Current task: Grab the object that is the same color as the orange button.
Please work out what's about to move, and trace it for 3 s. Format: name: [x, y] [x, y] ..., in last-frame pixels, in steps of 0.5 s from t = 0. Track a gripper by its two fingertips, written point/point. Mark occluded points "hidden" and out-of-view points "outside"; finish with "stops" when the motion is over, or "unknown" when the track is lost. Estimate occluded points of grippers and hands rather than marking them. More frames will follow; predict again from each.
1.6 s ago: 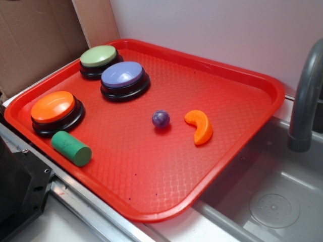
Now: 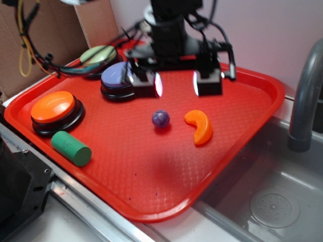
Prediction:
orange toy fruit slice: [201, 127] [201, 127] [201, 127] [202, 126] [203, 126] [189, 108] [181, 98]
small purple ball: [161, 119] [161, 119] [161, 119] [161, 119] [161, 119] [145, 120] [135, 120]
robot's right gripper: [159, 100]/[209, 99] [182, 126]/[229, 119] [187, 139]/[231, 130] [197, 142]/[231, 135] [201, 138]/[224, 132] [197, 136]/[221, 135] [172, 89]/[194, 94]

